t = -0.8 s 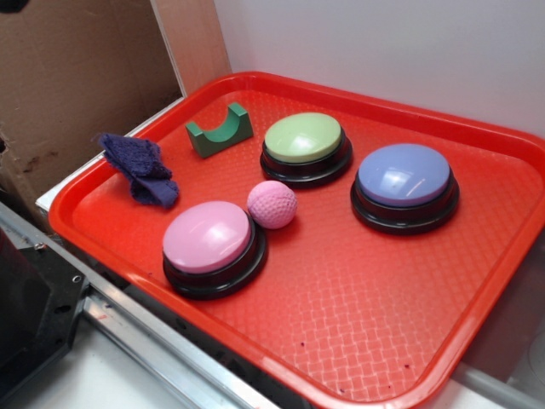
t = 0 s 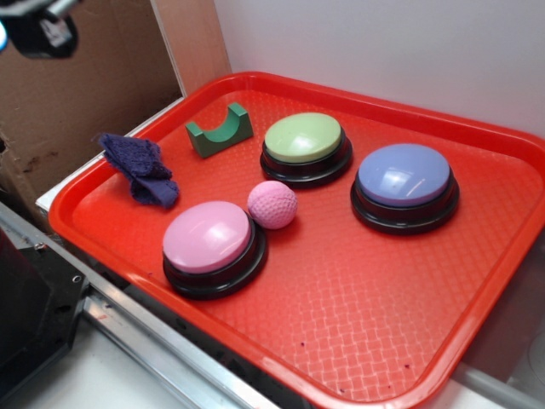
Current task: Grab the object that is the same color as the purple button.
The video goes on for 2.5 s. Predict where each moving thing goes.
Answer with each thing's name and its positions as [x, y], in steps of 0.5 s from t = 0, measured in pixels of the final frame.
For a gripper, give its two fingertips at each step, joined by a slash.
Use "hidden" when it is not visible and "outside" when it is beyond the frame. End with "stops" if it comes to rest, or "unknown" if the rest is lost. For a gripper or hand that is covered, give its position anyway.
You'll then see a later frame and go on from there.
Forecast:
dark purple cloth: [141, 169] [141, 169] [141, 169] [141, 169] [141, 177] [121, 180]
robot's right gripper: outside/[58, 45] [31, 115]/[99, 94] [85, 156]/[144, 127] [109, 173]/[160, 144] [123, 172]/[152, 156] [114, 158]/[138, 150]

